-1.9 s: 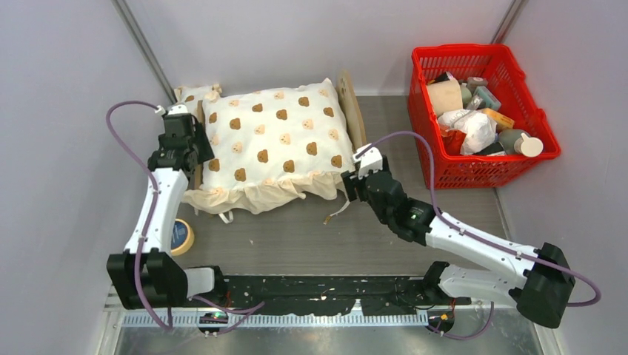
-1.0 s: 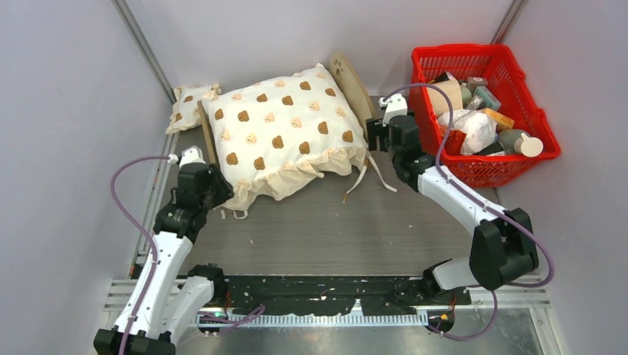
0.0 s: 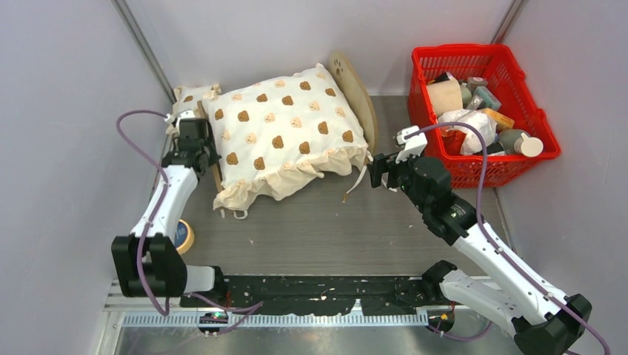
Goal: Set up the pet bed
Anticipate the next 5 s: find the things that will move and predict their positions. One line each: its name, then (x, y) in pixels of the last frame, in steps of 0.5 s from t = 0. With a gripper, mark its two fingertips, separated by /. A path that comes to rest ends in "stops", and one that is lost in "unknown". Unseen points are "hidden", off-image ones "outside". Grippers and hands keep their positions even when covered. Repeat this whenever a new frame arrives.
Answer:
wooden pet bed frame: (289, 128) (289, 128) (289, 128) (292, 134) (300, 144) (301, 146) (301, 146) (306, 146) (316, 148) (326, 150) (330, 150)
cream bear-print ruffled cushion: (284, 134) (284, 134) (284, 134) (287, 139) (294, 149) (295, 151) (295, 151) (301, 150) (312, 149) (323, 148) (327, 152)
robot's left gripper: (211, 158)/(211, 158) (225, 189)/(231, 186) (202, 148)/(214, 143) (213, 161)/(214, 161) (234, 193)/(241, 189) (179, 146)/(193, 138) (186, 127)/(190, 125) (210, 154)/(211, 153) (237, 191)/(239, 190) (279, 210)/(281, 209) (250, 160)/(267, 158)
robot's right gripper: (370, 164)/(396, 156) (374, 173)/(400, 167) (376, 175)/(402, 169) (374, 178)/(399, 173) (375, 174)/(398, 172) (374, 170)/(395, 169) (373, 168)/(393, 166) (372, 153)/(392, 151) (361, 117)/(382, 113) (355, 104)/(377, 99) (370, 119)/(396, 114)

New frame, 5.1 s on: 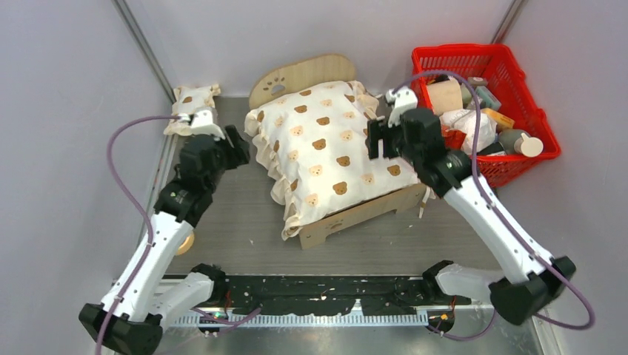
wooden pet bed frame: (331, 150) (331, 150) (330, 151) (323, 155) (305, 150) (293, 139) (284, 130) stops
cream bear-print ruffled cushion: (328, 153) (328, 153) (328, 154) (326, 160) (308, 156) (298, 142) (291, 131) (291, 131) (291, 130) stops
robot's left gripper: (232, 147)/(251, 143) (235, 91)/(252, 95) (258, 82)/(266, 86) (250, 108)/(252, 109) (209, 121)/(212, 122) (192, 127)/(202, 125) (243, 156)/(261, 156) (285, 206)/(303, 206) (308, 186)/(313, 186) (314, 146)/(314, 146) (320, 145)/(320, 145)
robot's right gripper: (368, 142)/(393, 135) (375, 195)/(397, 187) (375, 209)/(396, 203) (377, 212)/(399, 208) (378, 207)/(399, 204) (357, 188)/(378, 184) (357, 191)/(372, 178) (364, 187)/(381, 175) (365, 187)/(383, 176) (360, 186)/(377, 173) (361, 180)/(379, 171)

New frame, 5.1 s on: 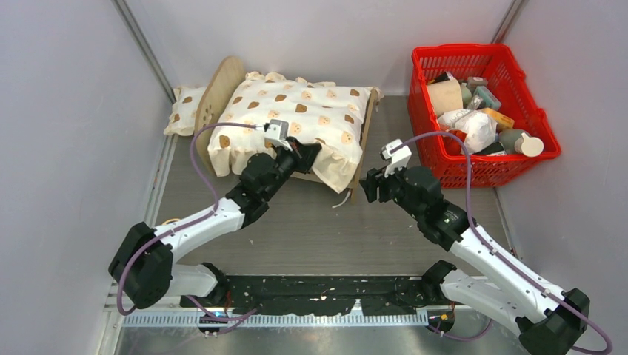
robot's left gripper: (320, 145)/(320, 145) (321, 124)/(321, 124) (323, 124)/(323, 124) (323, 124)/(323, 124) (324, 124)/(324, 124) (323, 124)/(323, 124) (324, 124)/(324, 124) (324, 123)/(324, 123) (317, 121)/(317, 121) (319, 126)/(319, 126) (320, 128)/(320, 128)
robot's right gripper: (361, 181)/(377, 172) (347, 182)/(362, 174) (333, 174)/(348, 169) (331, 167)/(348, 165) (328, 159)/(345, 159) (325, 166)/(345, 167) (325, 165)/(345, 164) (328, 157)/(344, 156) (329, 161)/(332, 160) (325, 191)/(331, 186) (333, 186)/(338, 187)

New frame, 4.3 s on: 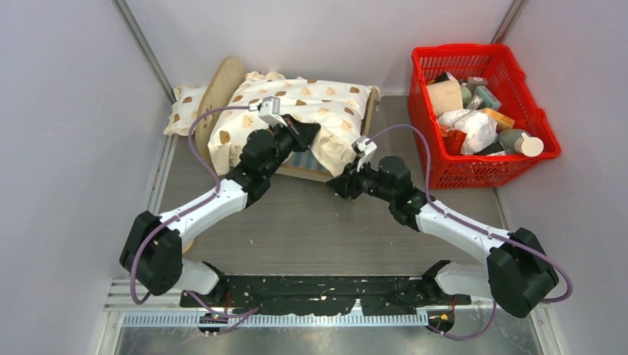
cream bear-print ruffled cushion: (290, 119) (292, 121) (293, 123) (293, 125) (293, 125) (293, 125) (293, 125) (293, 126) (293, 129) stops
robot's left gripper: (317, 124)/(317, 124) (320, 128)/(320, 128) (320, 132)/(320, 132) (321, 132)/(321, 132) (321, 132)/(321, 132) (321, 132)/(321, 132) (321, 133)/(321, 133) (320, 136)/(323, 136) (306, 157)/(317, 159) (303, 209)/(314, 214) (309, 214)/(319, 220)
robot's right gripper: (327, 183)/(333, 179) (330, 190)/(336, 188) (334, 188)/(339, 190) (334, 194)/(342, 192) (324, 192)/(335, 187) (322, 193)/(334, 187) (315, 199)/(320, 194) (329, 200)/(337, 199) (350, 208)/(362, 206) (350, 220)/(363, 217) (350, 220)/(358, 219)

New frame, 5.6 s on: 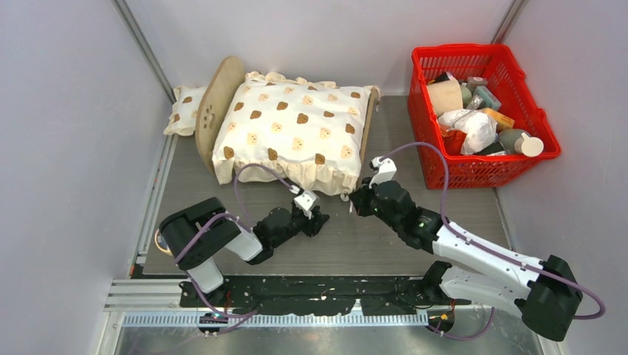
robot's left gripper: (322, 207)/(330, 215) (332, 196)/(340, 203) (327, 192)/(335, 199) (341, 195)/(344, 199) (336, 208)/(336, 208) (330, 217)/(331, 218) (338, 202)/(346, 207) (345, 208)/(345, 208) (333, 222)/(333, 222) (331, 226)/(331, 226) (332, 229)/(332, 229)
robot's right gripper: (351, 196)/(351, 196) (353, 188)/(354, 188) (351, 186)/(352, 186) (352, 184)/(352, 184) (354, 187)/(355, 187) (365, 205)/(366, 205) (365, 207)/(365, 207) (364, 203)/(364, 203) (363, 223)/(363, 223) (355, 225)/(367, 223) (347, 197)/(362, 195)

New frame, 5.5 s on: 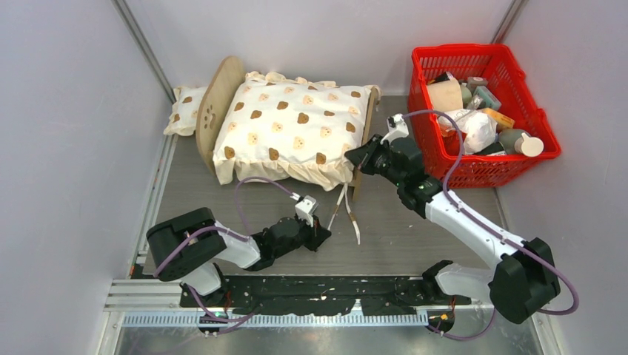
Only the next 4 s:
robot's right gripper: (346, 154)/(346, 155) (345, 138)/(345, 139) (352, 136)/(365, 140) (376, 180)/(389, 182) (365, 229)/(372, 229) (336, 232)/(341, 231) (344, 223)/(353, 223) (336, 219)/(348, 220) (338, 221)/(345, 222)

